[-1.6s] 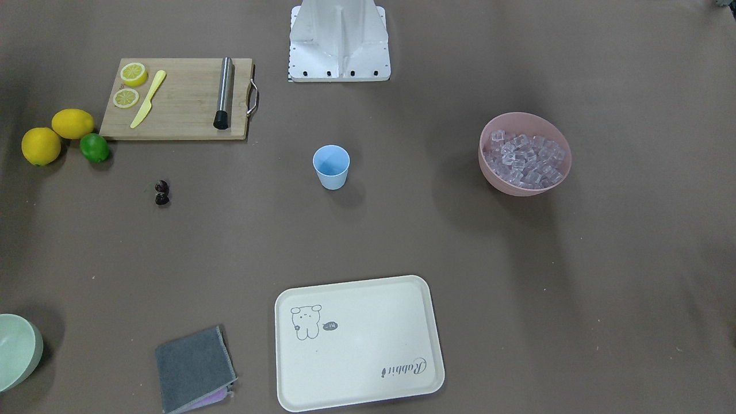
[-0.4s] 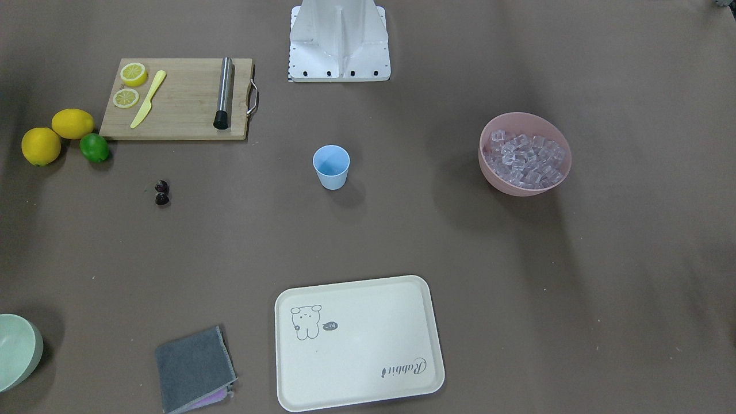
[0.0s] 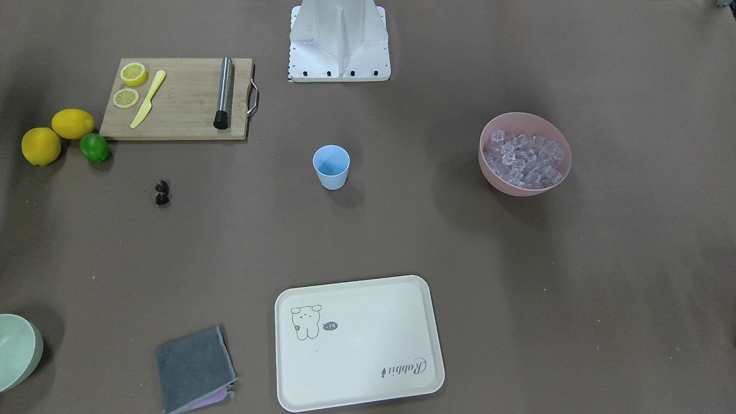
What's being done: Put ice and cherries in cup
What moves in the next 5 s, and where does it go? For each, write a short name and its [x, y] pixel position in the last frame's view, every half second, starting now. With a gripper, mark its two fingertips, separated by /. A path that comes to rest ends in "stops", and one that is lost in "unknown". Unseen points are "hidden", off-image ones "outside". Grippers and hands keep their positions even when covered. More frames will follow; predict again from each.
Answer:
robot's left gripper: outside outside/[729, 157] [665, 165]/[626, 162] [577, 145]/[540, 133] [545, 135]/[509, 114] [556, 147]/[523, 123] [555, 151]/[524, 128] [559, 154]/[527, 132] [557, 157]/[526, 135] [559, 158]/[528, 137] [561, 161]/[531, 140]

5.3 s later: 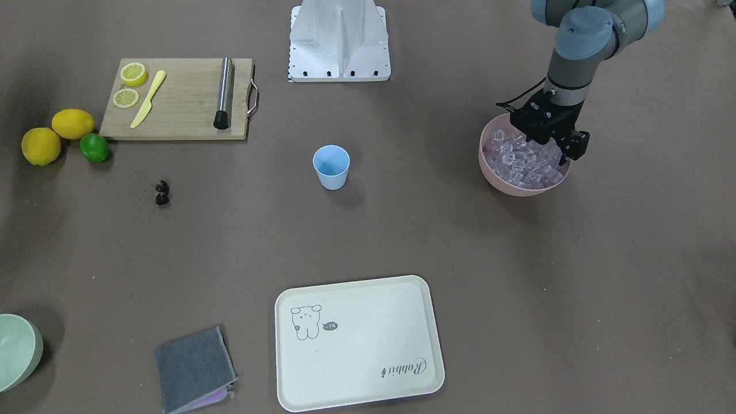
clear ice cube: [542, 155] [543, 155] [543, 155] [534, 155] [509, 155] [485, 155] [445, 155] [393, 154] [351, 153] [341, 153] [332, 154]
robot's left gripper: [560, 163]/[531, 142] [561, 167]/[532, 147] [556, 166]/[536, 151] [551, 158]/[539, 150] [547, 152]/[533, 143] [507, 153]/[491, 147] [455, 167]/[440, 168] [399, 168]/[387, 173] [345, 144]/[334, 150] [331, 143]/[321, 148] [334, 148]/[324, 153]

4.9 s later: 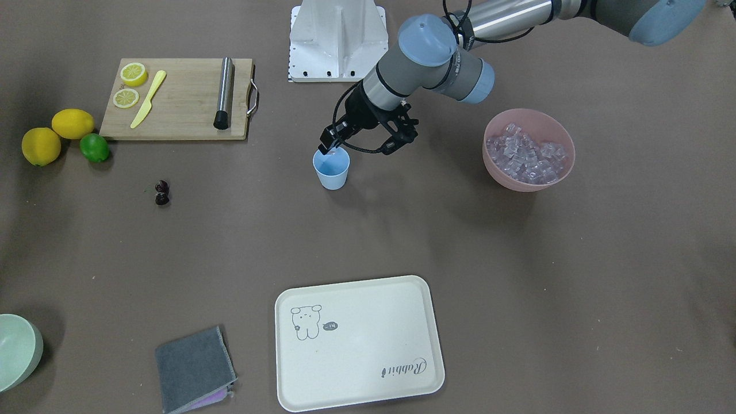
clear ice cube: [332, 153] [332, 158] [332, 163] stops
robot's left gripper: [332, 145]/[322, 151] [339, 149]/[322, 155] [368, 155]/[337, 164] [450, 158]/[411, 155] [524, 150]/[485, 139] [541, 164]/[504, 152] [537, 172]/[502, 160] [532, 170]/[499, 159] [527, 169]/[497, 159] [517, 168]/[500, 161] [513, 164]/[501, 160]

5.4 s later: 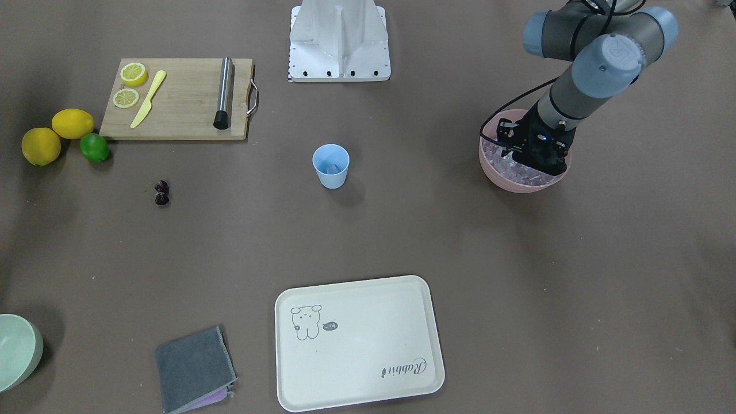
clear ice cube: [509, 153] [516, 157] [466, 155] [405, 152] [345, 150] hidden hidden hidden hidden hidden hidden
robot's left gripper: [516, 159]/[504, 154] [522, 158]/[509, 153] [479, 173]/[466, 173] [390, 150]/[377, 152] [347, 146]/[335, 147] [339, 142]/[326, 144] [350, 140]/[318, 144] [395, 163]/[359, 170] [484, 170]/[441, 172] [548, 156]/[503, 151] [559, 154]/[517, 150]

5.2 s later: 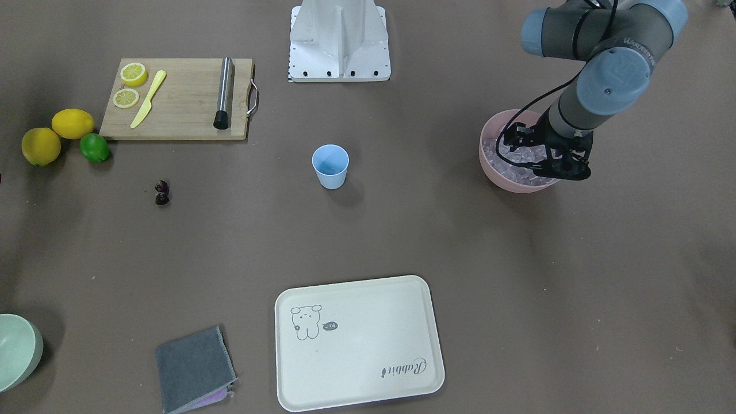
robot's left gripper: [554, 152]/[513, 147] [549, 137]/[510, 137] [533, 136]/[497, 140] [528, 134]/[493, 141] [522, 136]/[490, 143] [514, 136]/[488, 141] [507, 133]/[486, 137] [496, 133]/[492, 134] [497, 136]/[497, 136] [496, 143]/[490, 145] [511, 147]/[482, 151]

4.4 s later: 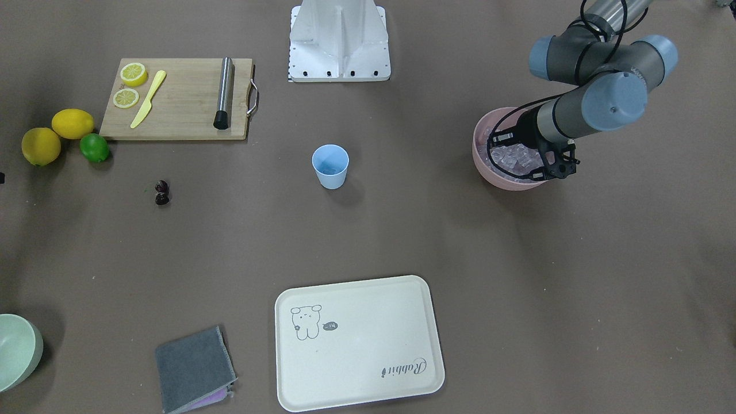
clear ice cube: [497, 153] [497, 153] [497, 153] [496, 153] [496, 153] [499, 149] [491, 152] [454, 172] [411, 178] [363, 172] [327, 168]
robot's left gripper: [495, 143]/[492, 144] [510, 146]/[482, 151] [516, 155]/[486, 157] [516, 158]/[488, 159] [503, 154]/[494, 154] [503, 148]/[494, 148] [507, 148]/[497, 148] [470, 161]/[460, 163] [409, 182]/[399, 185] [356, 167]/[346, 170] [329, 160]/[320, 163]

